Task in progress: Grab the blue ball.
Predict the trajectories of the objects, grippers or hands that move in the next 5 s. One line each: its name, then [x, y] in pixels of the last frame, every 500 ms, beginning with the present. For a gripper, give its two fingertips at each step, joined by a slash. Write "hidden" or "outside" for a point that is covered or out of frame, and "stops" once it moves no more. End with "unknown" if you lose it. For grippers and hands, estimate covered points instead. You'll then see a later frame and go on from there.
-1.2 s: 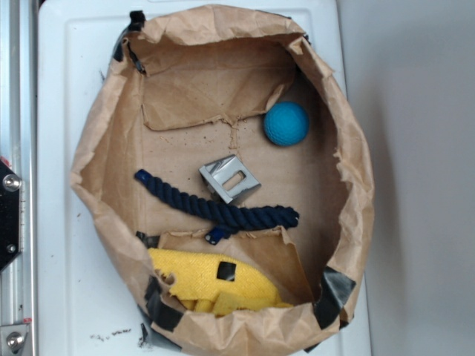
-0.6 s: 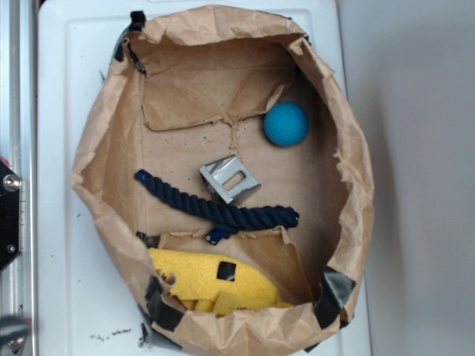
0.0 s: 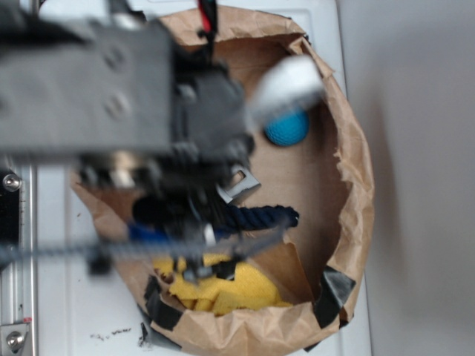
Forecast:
blue dimpled ball: [286, 124] [286, 124] [286, 124] hidden hidden hidden hidden hidden [305, 114] [301, 115] hidden
black robot gripper: [189, 122]/[186, 200] [204, 111]/[213, 180] [216, 108]/[227, 176] [243, 103]/[250, 173] [278, 100]/[278, 171] [294, 93]/[294, 155] [295, 92]/[300, 149] [297, 91]/[307, 144] [298, 91]/[310, 140] [295, 94]/[307, 138] [286, 119]/[286, 167]

